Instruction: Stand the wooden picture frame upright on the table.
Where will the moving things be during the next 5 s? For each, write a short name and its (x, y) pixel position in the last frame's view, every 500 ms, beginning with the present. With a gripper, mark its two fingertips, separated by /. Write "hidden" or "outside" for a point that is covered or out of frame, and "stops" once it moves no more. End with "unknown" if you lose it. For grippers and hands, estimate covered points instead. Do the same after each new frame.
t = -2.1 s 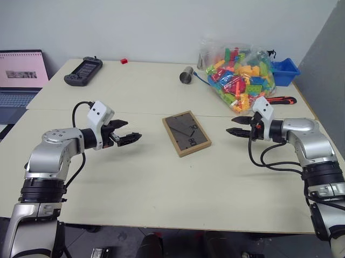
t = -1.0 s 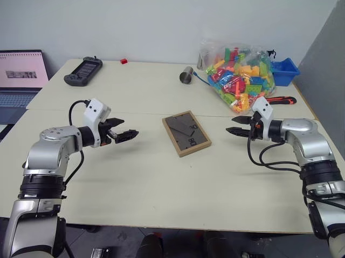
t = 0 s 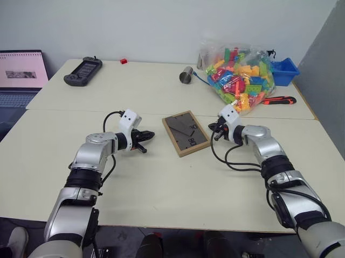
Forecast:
wooden picture frame: (187, 134) (187, 134) (187, 134) (183, 140) (179, 147) (175, 157) (166, 158) stops
left gripper: (153, 133)/(155, 134) (161, 135)/(163, 137) (164, 135)/(166, 137) (161, 141)/(163, 142) (158, 146)/(160, 148) (154, 154)/(156, 156) (147, 154)/(149, 156) (144, 154)/(146, 156) (138, 147)/(142, 148) (142, 156)/(147, 154) (146, 165)/(152, 163)
right gripper: (209, 125)/(208, 126) (203, 122)/(202, 123) (211, 111)/(209, 112) (204, 127)/(202, 128) (197, 142)/(195, 144) (194, 155)/(192, 156) (187, 157)/(185, 158) (190, 156)/(188, 157) (209, 154)/(208, 155) (201, 154)/(200, 155) (193, 156)/(191, 157)

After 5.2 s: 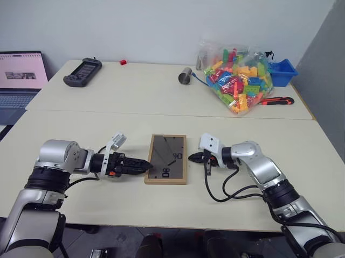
wooden picture frame: (167, 159) (164, 159) (162, 159) (161, 150) (160, 132) (160, 123) (161, 124) (166, 126) (168, 129) (168, 134) (170, 138)
left gripper: (148, 169)/(154, 166) (151, 171)/(157, 168) (153, 172)/(159, 170) (155, 166)/(160, 164) (156, 150)/(160, 149) (157, 141)/(161, 140) (158, 143)/(162, 142) (161, 146)/(165, 144) (161, 149)/(165, 148) (160, 153)/(164, 152) (161, 158)/(165, 157)
right gripper: (189, 157)/(188, 159) (185, 157)/(183, 158) (181, 156)/(179, 157) (182, 148)/(180, 149) (189, 130)/(187, 131) (184, 115)/(180, 120) (169, 108)/(162, 121) (171, 113)/(161, 134) (185, 119)/(177, 142) (206, 124)/(202, 146) (221, 130)/(221, 128)

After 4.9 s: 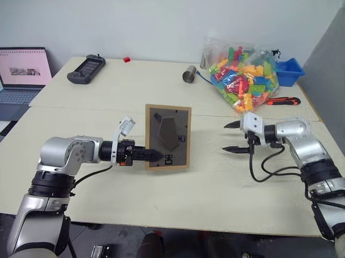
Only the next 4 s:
wooden picture frame: (168, 137) (174, 140) (177, 142) (179, 142) (181, 142) (186, 140) (173, 117) (164, 118) (164, 124)
left gripper: (160, 157)/(163, 156) (165, 159)/(169, 159) (168, 160)/(173, 160) (166, 159)/(171, 158) (162, 156)/(167, 155) (142, 142)/(147, 143) (128, 137)/(141, 144) (120, 135)/(135, 145) (120, 134)/(136, 144)
right gripper: (223, 127)/(222, 148) (203, 134)/(205, 114) (190, 138)/(189, 124) (189, 139)/(186, 129) (189, 137)/(188, 128) (195, 137)/(194, 127) (181, 123)/(176, 125) (172, 128)/(165, 132) (171, 132)/(165, 143)

